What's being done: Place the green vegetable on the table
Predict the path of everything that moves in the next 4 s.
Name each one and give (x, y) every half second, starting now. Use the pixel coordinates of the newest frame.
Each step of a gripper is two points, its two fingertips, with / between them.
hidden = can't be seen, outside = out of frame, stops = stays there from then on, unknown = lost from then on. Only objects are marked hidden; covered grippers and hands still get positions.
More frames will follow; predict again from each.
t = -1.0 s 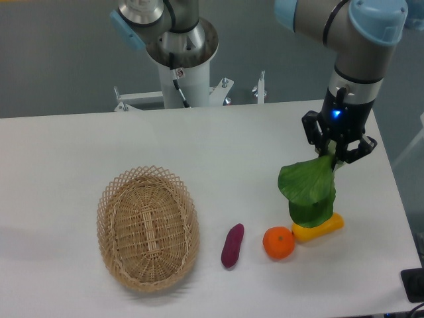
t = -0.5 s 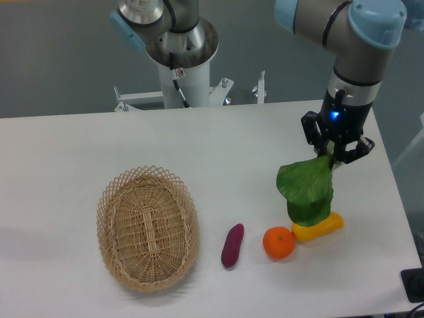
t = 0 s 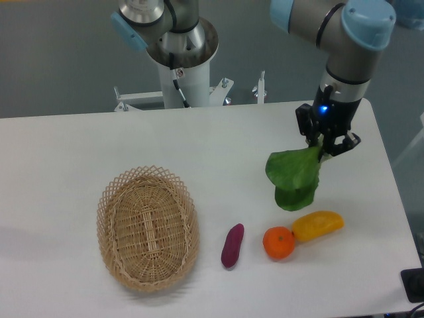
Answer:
green leafy bok choy: (295, 176) (280, 166) (275, 168) (272, 170) (276, 176) stops
gripper: (319, 157)/(311, 151) (302, 154)/(297, 147) (298, 158)/(294, 152) (292, 162)/(288, 155) (309, 168)/(292, 142) (332, 172)/(307, 148) (370, 157)/(335, 135) (391, 143)/(353, 121) (401, 126)/(367, 103)

